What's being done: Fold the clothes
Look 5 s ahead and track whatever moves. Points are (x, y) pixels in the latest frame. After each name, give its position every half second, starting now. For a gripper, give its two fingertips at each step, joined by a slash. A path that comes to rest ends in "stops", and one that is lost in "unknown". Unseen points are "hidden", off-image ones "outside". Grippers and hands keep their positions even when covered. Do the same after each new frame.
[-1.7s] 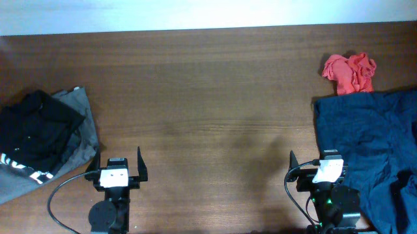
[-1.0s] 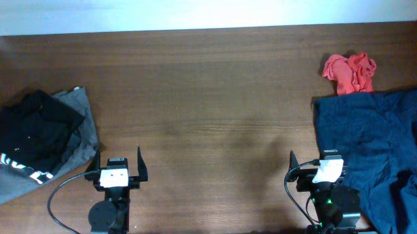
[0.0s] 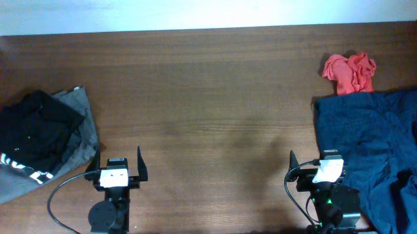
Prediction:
navy blue shorts: (373, 155) (373, 155) (373, 155) (373, 155) (373, 155) (373, 157) (325, 145) (278, 132) (260, 133) stops
red garment: (373, 127) (373, 127) (373, 127) (373, 127) (373, 127) (373, 127) (346, 127) (320, 127) (306, 127) stops
robot's left gripper: (98, 150)/(135, 147) (118, 146)/(154, 152) (112, 127)/(150, 136) (119, 98)/(154, 104) (126, 96)/(159, 101) (126, 96)/(159, 101) (122, 94)/(156, 100) (83, 78)/(123, 78) (85, 81)/(124, 80) (146, 90)/(175, 97) (158, 115)/(177, 119)
robot's right gripper: (292, 153)/(325, 151) (287, 146)/(317, 142) (287, 137)/(316, 135) (280, 100)/(307, 105) (314, 95)/(332, 106) (320, 110)/(320, 110) (325, 56)/(326, 56) (198, 84)/(198, 83) (192, 98)/(208, 92) (282, 77)/(304, 84) (292, 80)/(315, 88)

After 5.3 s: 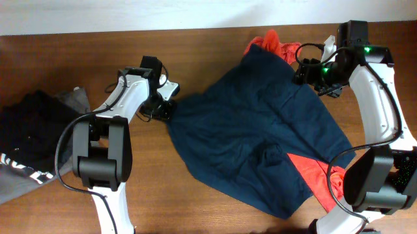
navy blue shorts: (259, 133) (210, 131) (205, 131) (200, 132) (195, 132) (193, 132) (191, 133) (191, 134) (190, 139) (190, 145) (189, 145)
red garment: (305, 127) (261, 130) (256, 130) (252, 131) (247, 131) (247, 131) (247, 131) (249, 131) (275, 130) (305, 126) (322, 118)
robot's left gripper: (168, 119)/(168, 119) (122, 103)/(122, 103) (119, 101)/(119, 101) (118, 101)/(118, 101) (118, 102)/(118, 102) (115, 102)/(115, 102) (115, 101)/(115, 101) (115, 100)/(115, 100) (111, 101)/(112, 101) (106, 102)/(106, 102) (106, 103)/(106, 103)
robot's right gripper: (292, 80)/(315, 88) (290, 82)/(312, 90) (275, 125)/(290, 129) (238, 135)/(245, 135) (169, 83)/(171, 76) (226, 138)/(235, 138) (237, 178)/(251, 172) (248, 180)/(261, 179) (296, 167)/(297, 167) (361, 159)/(361, 159) (354, 105)/(363, 115)

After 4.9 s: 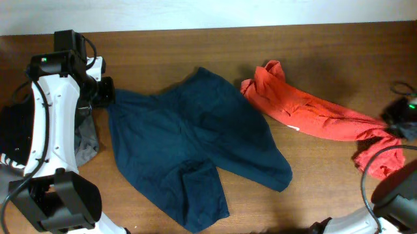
navy blue shorts: (190, 145) (188, 146) (189, 145) (189, 145) (189, 145) (189, 145) (198, 135) (243, 88) (256, 77) stops
red garment: (322, 118) (322, 118) (333, 120) (350, 122) (371, 123) (382, 123) stops
robot's left gripper: (106, 103)/(106, 103) (103, 102)/(108, 101) (103, 102)/(109, 101) (103, 102)/(109, 101) (96, 106)/(116, 102) (102, 102)/(127, 98) (114, 100)/(139, 97) (114, 98)/(139, 96) (115, 87)/(139, 86) (147, 92)/(165, 94) (133, 95)/(152, 95)
robot's right gripper: (373, 117)/(380, 127) (275, 87)/(301, 88) (281, 94)/(288, 95) (363, 103)/(365, 104) (348, 79)/(362, 87) (258, 83)/(280, 86) (237, 107)/(239, 107) (263, 24)/(279, 22) (265, 70)/(293, 70) (231, 100)/(245, 96) (231, 130)/(235, 128)

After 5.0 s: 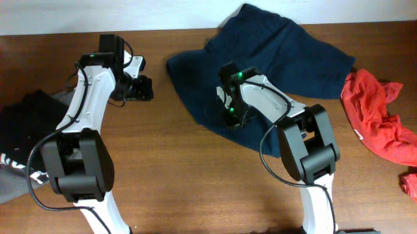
navy blue shorts: (257, 77) (253, 94) (252, 99) (251, 101) (247, 102) (235, 103) (223, 102) (218, 96) (214, 90) (214, 90) (215, 94)
robot's left gripper: (133, 95)/(152, 95) (133, 88)/(154, 89) (152, 95)/(169, 98) (157, 93)/(175, 97) (164, 100)/(164, 100) (139, 110)/(140, 110) (138, 112)/(138, 112) (129, 105)/(130, 105) stops
robot's right gripper: (231, 130)/(235, 128) (236, 158)/(238, 157) (228, 139)/(235, 136) (243, 128)/(251, 127) (245, 128)/(255, 127) (264, 143)/(284, 146) (275, 159)/(278, 160) (292, 101)/(292, 101) (281, 111)/(301, 119) (250, 150)/(269, 153) (262, 156)/(262, 156)

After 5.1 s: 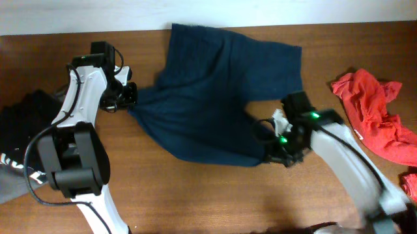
navy blue shorts: (216, 94) (218, 95) (219, 97) (218, 102) (219, 105) (219, 103) (220, 103) (221, 105) (226, 110) (230, 112) (230, 110)
robot's left gripper: (130, 106)/(131, 106) (128, 82)/(129, 82) (131, 77)/(131, 77) (133, 94)/(133, 94) (130, 91)/(130, 91) (143, 92)/(143, 92) stops
robot's right gripper: (265, 161)/(266, 161) (267, 125)/(268, 126) (258, 130)/(259, 130) (257, 139)/(257, 139) (266, 156)/(266, 156) (247, 138)/(257, 140) (256, 152)/(271, 156) (242, 156)/(253, 156) (247, 180)/(247, 180) (248, 166)/(248, 166) (254, 162)/(271, 164)

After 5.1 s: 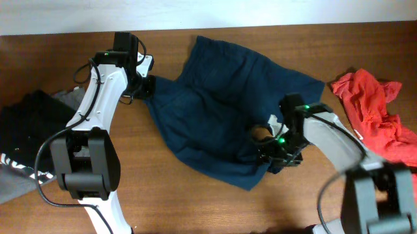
navy blue shorts: (230, 109) (229, 110) (229, 110) (228, 110) (219, 106) (184, 125) (189, 138) (196, 122) (196, 116) stops
robot's left gripper: (145, 93)/(146, 93) (145, 93)/(146, 93) (145, 93)/(145, 93) (144, 94)/(145, 94) (124, 57)/(125, 58) (77, 92)/(78, 93) (104, 75)/(105, 75) (140, 42)/(158, 45) (125, 77)/(143, 78) (126, 88)/(145, 89) (126, 87)/(145, 88)
robot's right gripper: (257, 165)/(275, 166) (249, 177)/(269, 176) (229, 183)/(249, 178) (247, 180)/(248, 180) (296, 128)/(297, 128) (316, 131)/(316, 131) (302, 129)/(305, 129) (256, 79)/(275, 81) (269, 92)/(289, 94) (241, 122)/(260, 114) (243, 121)/(260, 113)

